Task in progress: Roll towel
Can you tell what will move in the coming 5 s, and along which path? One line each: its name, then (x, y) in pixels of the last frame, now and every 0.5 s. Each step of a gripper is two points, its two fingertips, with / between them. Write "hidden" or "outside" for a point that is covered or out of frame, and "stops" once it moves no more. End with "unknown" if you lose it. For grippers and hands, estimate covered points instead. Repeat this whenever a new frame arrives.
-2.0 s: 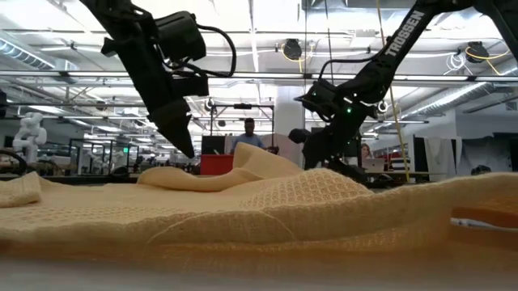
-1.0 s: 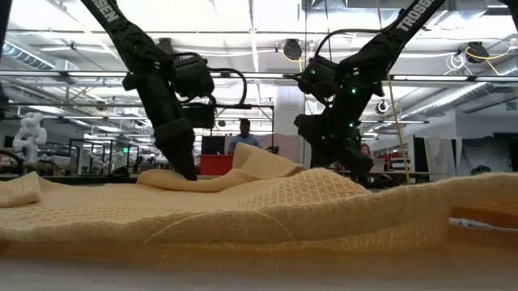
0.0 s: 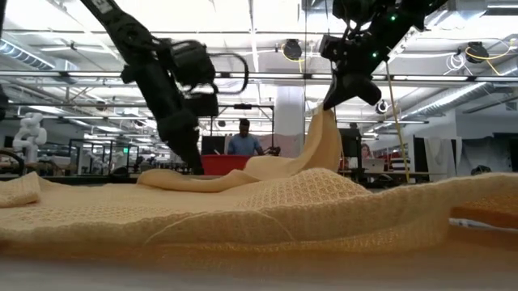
yellow towel: (261, 207) (257, 198) (255, 194) (259, 197) stops
robot's left gripper: (199, 176)/(199, 177) (210, 185)/(210, 186) (206, 161)/(207, 162) (220, 165)/(221, 169) (221, 183)/(221, 187) (221, 184)/(221, 184) (206, 170)/(206, 170) (181, 178)/(175, 180) (172, 179)/(157, 184) (161, 179)/(144, 187) (182, 178)/(169, 187)
robot's right gripper: (323, 107)/(323, 107) (324, 107)/(324, 107) (337, 120)/(337, 120) (333, 116)/(333, 116) stops

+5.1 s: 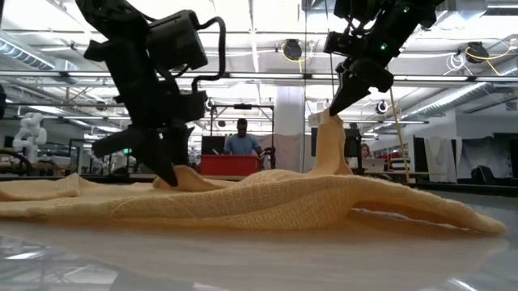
robot's left gripper: (187, 175)/(176, 183) (186, 176)/(181, 180) (186, 166)/(181, 177) (194, 150)/(189, 164) (188, 163)/(185, 169) (188, 166)/(187, 166) (189, 158)/(189, 158) stops
robot's right gripper: (329, 113)/(329, 113) (329, 113)/(329, 113) (330, 113)/(330, 113) (329, 113)/(329, 113) (329, 113)/(329, 113) (334, 116)/(334, 116) (366, 144)/(364, 143) (404, 166)/(395, 157) (414, 190)/(402, 174) (417, 193)/(411, 180) (412, 187)/(412, 187)

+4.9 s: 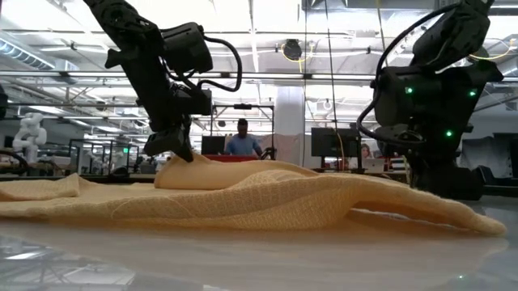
yellow towel: (257, 197) (253, 190) (253, 190) (253, 192) (253, 192) (248, 184) (244, 192) stops
robot's left gripper: (190, 159)/(190, 159) (191, 125)/(191, 126) (184, 122)/(184, 123) (186, 125)/(186, 125) (186, 125)/(186, 126) (177, 94)/(177, 95) (175, 121)/(175, 122) (178, 135)/(179, 135) (179, 135)/(179, 136) (186, 135)/(186, 135) (189, 133)/(189, 134)
robot's right gripper: (414, 192)/(414, 191) (392, 138)/(392, 138) (409, 177)/(402, 170) (396, 195)/(391, 188) (391, 194)/(391, 194) (331, 125)/(331, 125) (334, 165)/(334, 165) (336, 174)/(335, 171) (322, 163)/(322, 160) (322, 164)/(325, 164) (320, 188)/(323, 187)

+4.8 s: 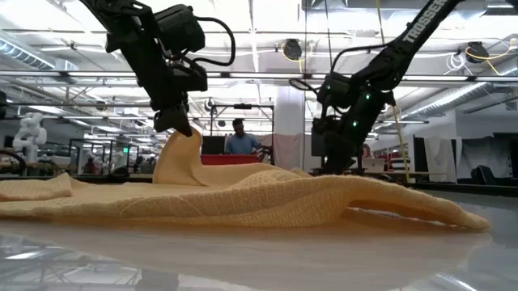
yellow towel: (244, 194) (244, 194) (224, 204) (215, 208) (215, 208) (224, 207) (232, 207) (233, 207) (233, 207) (242, 198) (265, 163)
robot's left gripper: (189, 133)/(189, 134) (189, 133)/(189, 134) (189, 133)/(189, 134) (189, 134)/(189, 134) (189, 134)/(189, 134) (189, 134)/(189, 134) (189, 134)/(189, 134) (189, 134)/(189, 135) (190, 134)/(190, 135) (204, 116)/(204, 116) (209, 23)/(210, 23)
robot's right gripper: (322, 183)/(327, 182) (321, 182)/(322, 182) (343, 181)/(343, 181) (325, 151)/(324, 150) (327, 176)/(322, 175) (327, 191)/(323, 190) (325, 189)/(324, 189) (319, 182)/(317, 180) (323, 183)/(323, 183) (328, 121)/(328, 121) (343, 29)/(343, 29)

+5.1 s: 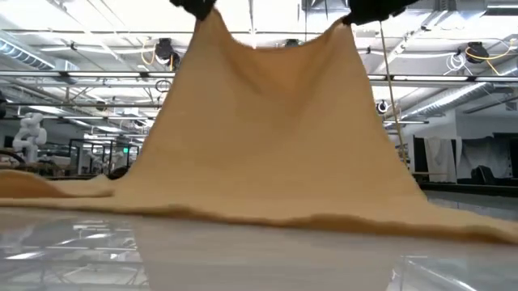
yellow towel: (270, 154) (270, 157) (270, 167) (274, 183) (277, 186) (280, 188) (282, 190) (282, 190) (276, 188) stops
robot's left gripper: (206, 9)/(207, 9) (199, 33)/(200, 34) (183, 67)/(183, 68) (194, 109)/(194, 109) (190, 124)/(192, 127) (169, 111)/(168, 107) (155, 122)/(138, 115) (134, 190)/(123, 192) (149, 157)/(149, 157) (75, 120)/(74, 120) (118, 108)/(102, 107)
robot's right gripper: (344, 20)/(344, 20) (339, 47)/(339, 47) (352, 75)/(352, 75) (362, 116)/(362, 116) (349, 115)/(350, 115) (349, 119)/(349, 119) (349, 119)/(349, 119) (348, 119)/(348, 119) (349, 119)/(349, 119) (350, 119)/(350, 119) (353, 116)/(353, 116)

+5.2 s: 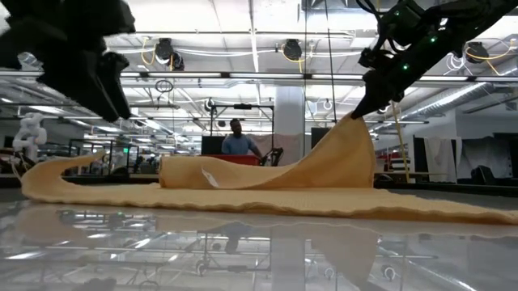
yellow towel: (275, 190) (271, 190) (273, 190) (275, 191) (275, 191) (275, 191) (275, 191) (272, 182) (274, 154) (272, 148) (270, 145)
robot's left gripper: (127, 120)/(114, 122) (27, 163)/(1, 161) (134, 106)/(121, 111) (169, 154)/(152, 169) (174, 163)/(158, 175) (169, 171)/(156, 179) (178, 171)/(177, 172) (223, 105)/(222, 105) (212, 38)/(212, 39) (199, 14)/(199, 14) (207, 11)/(208, 11)
robot's right gripper: (352, 116)/(352, 116) (352, 116)/(352, 116) (352, 117)/(352, 117) (353, 118)/(353, 118) (353, 118)/(353, 118) (351, 116)/(351, 116) (351, 116)/(351, 116) (352, 94)/(352, 94) (354, 55)/(354, 55) (363, 37)/(363, 37) (336, 44)/(336, 44)

